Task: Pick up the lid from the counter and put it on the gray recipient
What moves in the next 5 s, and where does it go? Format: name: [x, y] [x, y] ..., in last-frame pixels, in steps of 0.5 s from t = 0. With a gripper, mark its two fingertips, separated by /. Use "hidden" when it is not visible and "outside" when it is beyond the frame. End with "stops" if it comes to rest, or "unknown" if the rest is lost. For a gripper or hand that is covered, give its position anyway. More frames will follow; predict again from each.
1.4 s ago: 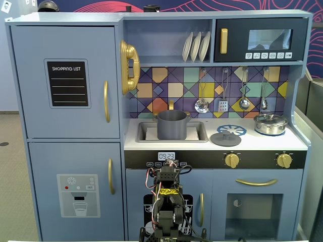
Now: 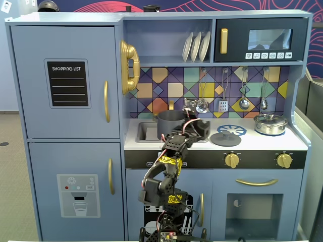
gray round lid: [226, 139] [226, 139] [226, 139] [226, 139] [227, 139] [213, 116] [183, 108] [172, 110] [172, 112] stops
black robot gripper: [197, 127]/[206, 127] [210, 133]/[221, 131] [220, 136]/[231, 134] [224, 135]/[233, 135] [225, 135]/[231, 135] [211, 113]/[216, 112] [180, 104]/[185, 104] [169, 105]/[174, 105] [169, 107]/[174, 107] [169, 109]/[176, 109] [168, 110]/[178, 110]

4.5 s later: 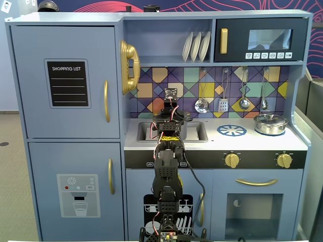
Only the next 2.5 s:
black robot gripper: [169, 109]/[176, 109] [168, 110]/[178, 110] [165, 116]/[175, 116] [166, 148]/[171, 148] [168, 173]/[171, 173] [168, 173]/[171, 173]

